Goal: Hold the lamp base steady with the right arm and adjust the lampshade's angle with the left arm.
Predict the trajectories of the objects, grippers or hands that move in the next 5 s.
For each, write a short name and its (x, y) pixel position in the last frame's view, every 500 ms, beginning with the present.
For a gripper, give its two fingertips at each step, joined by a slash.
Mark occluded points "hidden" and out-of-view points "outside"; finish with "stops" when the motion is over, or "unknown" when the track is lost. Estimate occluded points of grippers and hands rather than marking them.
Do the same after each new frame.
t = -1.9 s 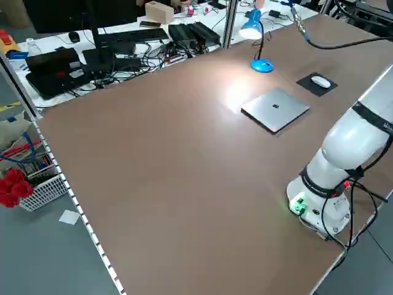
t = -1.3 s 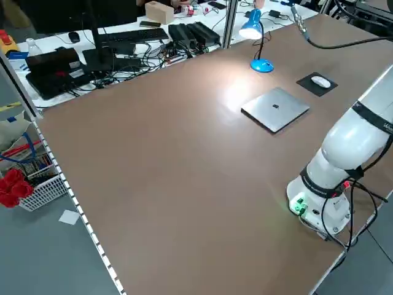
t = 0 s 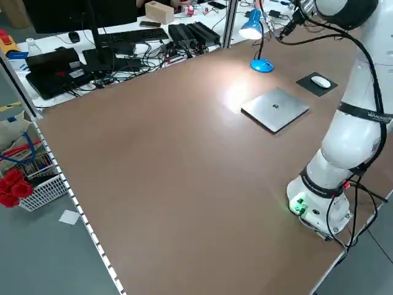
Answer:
left gripper: outside outside outside outside outside (245, 13)/(263, 12) (245, 15)/(264, 14) (246, 19)/(264, 17) (247, 20)/(264, 18) stops
right gripper: (278, 39)/(282, 40) (272, 44)/(276, 45) (265, 49)/(269, 51) (259, 54)/(263, 56) stops

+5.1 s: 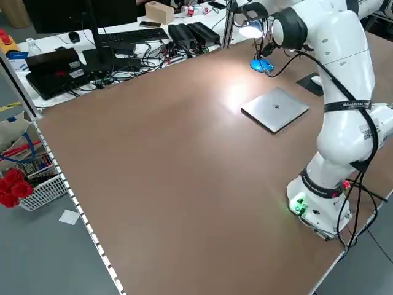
blue desk lamp: (256, 40) (256, 40) (256, 40) (256, 40) (257, 40) (258, 40) (260, 40) (262, 41) (263, 41) stops
left gripper: (247, 22)/(262, 20) (248, 22)/(261, 19) (248, 22)/(261, 19) (249, 22)/(261, 19) (250, 22)/(261, 19) (251, 22)/(263, 19) (253, 22)/(265, 19) (255, 23)/(267, 20) (257, 23)/(269, 20) (258, 24)/(270, 19) (258, 25)/(272, 19)

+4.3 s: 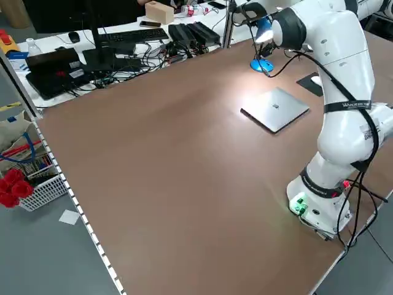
left gripper: (259, 23)/(270, 20) (258, 24)/(271, 19) (258, 25)/(273, 18) (258, 26)/(274, 18) (251, 18)/(262, 9) outside outside outside (191, 17)/(212, 11) (196, 18)/(216, 13) (198, 16)/(218, 11)
right gripper: (258, 56)/(262, 58) (258, 56)/(262, 58) (258, 56)/(262, 58) (258, 56)/(262, 58) (258, 56)/(262, 58) (257, 56)/(262, 58) (257, 55)/(263, 58) (260, 50)/(266, 55) (265, 44)/(270, 50) (297, 18)/(302, 26) outside

